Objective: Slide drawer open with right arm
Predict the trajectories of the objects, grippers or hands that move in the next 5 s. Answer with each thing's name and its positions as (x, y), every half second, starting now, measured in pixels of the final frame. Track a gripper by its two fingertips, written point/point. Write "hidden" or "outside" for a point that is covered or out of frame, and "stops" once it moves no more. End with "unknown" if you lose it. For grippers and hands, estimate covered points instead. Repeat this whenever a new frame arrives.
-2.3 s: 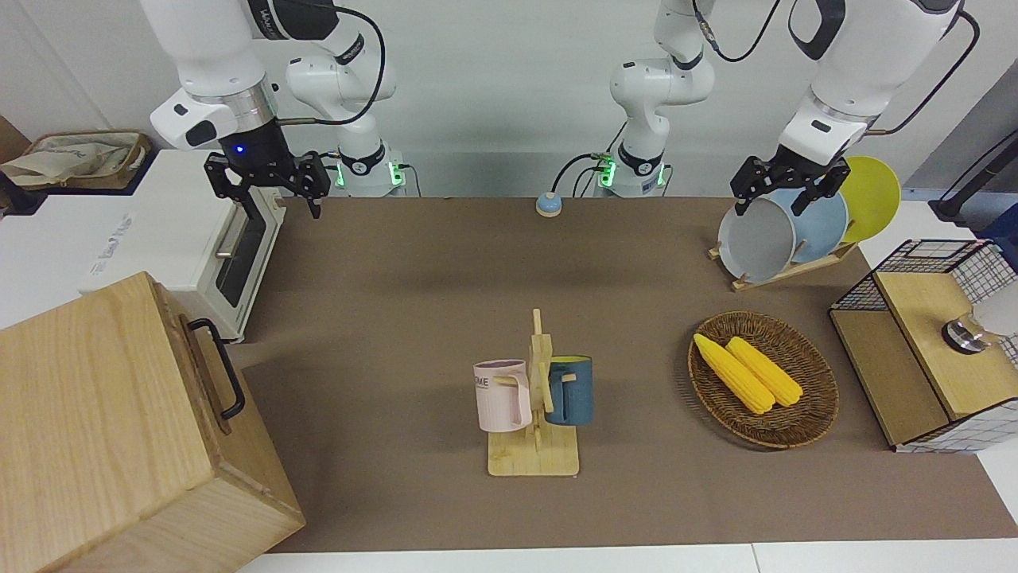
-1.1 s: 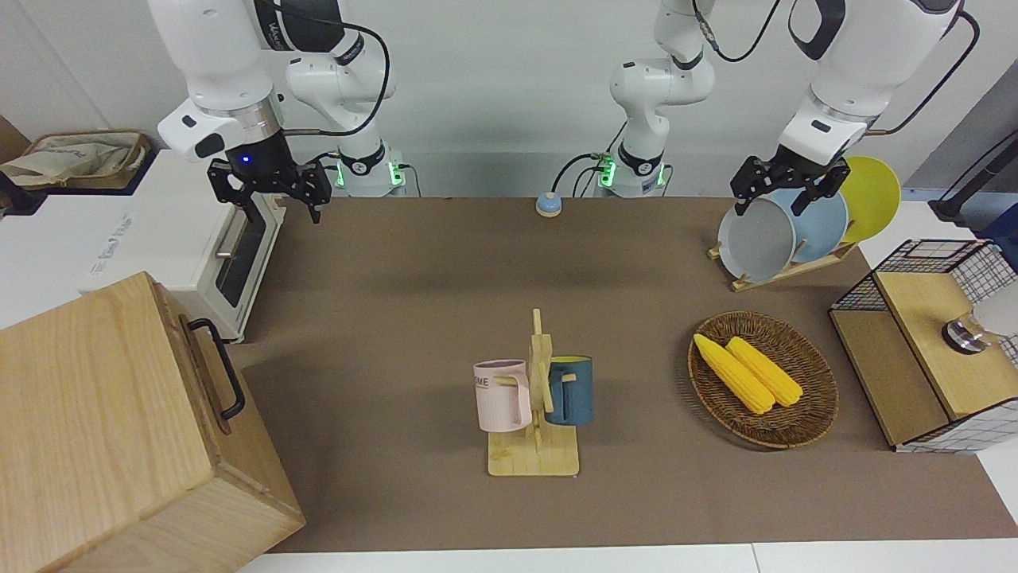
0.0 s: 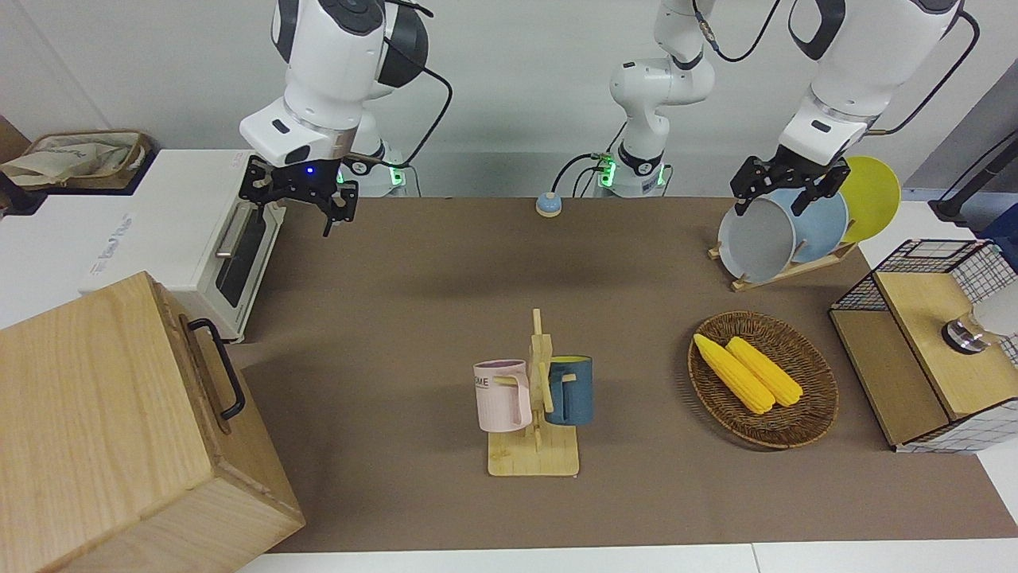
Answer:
wooden drawer with black handle: (122, 433) (122, 433) (122, 433) (122, 433) (122, 433) (122, 433) (122, 433) (122, 433) (124, 432) (176, 405) (212, 387)
small green box: hidden hidden hidden hidden hidden hidden hidden hidden hidden (224, 358) (251, 345)
robot's right gripper: (258, 222)/(317, 238) (258, 232)/(309, 253) (255, 259)/(299, 281) (258, 292)/(292, 315) (236, 321)/(268, 345) (217, 341)/(243, 367) (208, 352)/(228, 372) (213, 365)/(219, 370) (219, 363)/(224, 368) (267, 339)/(271, 344) (309, 317)/(313, 323)

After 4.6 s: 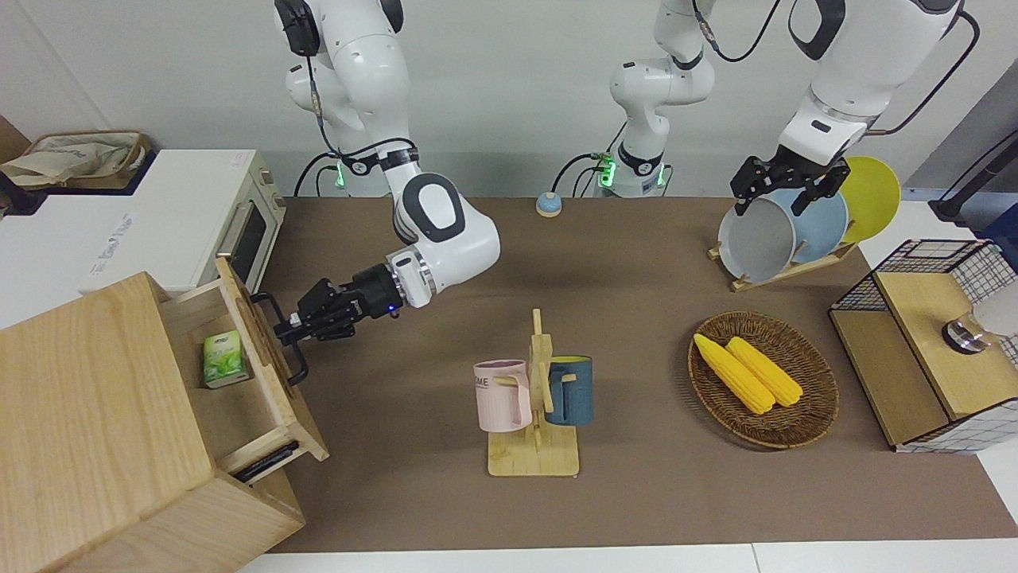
wooden drawer with black handle: (188, 399) (219, 384) (249, 368) (279, 353) stops
small green box: (224, 358) (257, 341) (290, 324) (322, 309) stops
robot's right gripper: (277, 334)/(281, 339) (316, 313)/(320, 319) (350, 295)/(353, 301) (372, 283)/(374, 289) (380, 280)/(382, 285) (381, 270)/(388, 287) (385, 260)/(396, 290) (391, 255)/(407, 285) (414, 232)/(445, 258) (393, 197)/(442, 218) (347, 186)/(405, 198)

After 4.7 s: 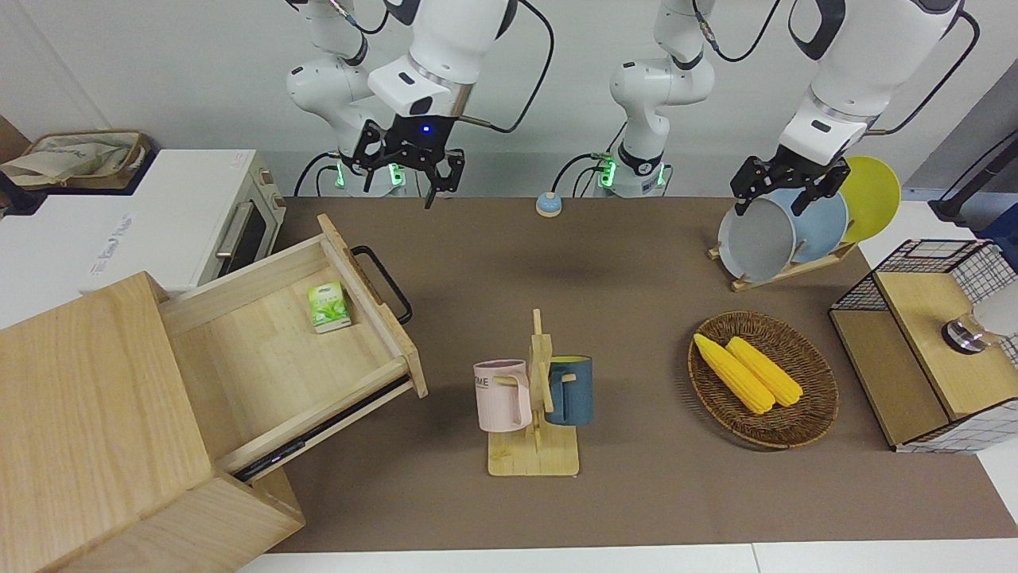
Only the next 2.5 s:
robot's right gripper: (381, 193)/(433, 211) (325, 184)/(385, 193) (256, 190)/(318, 188) (219, 201)/(280, 197) (207, 218)/(266, 215) (219, 232)/(278, 229)

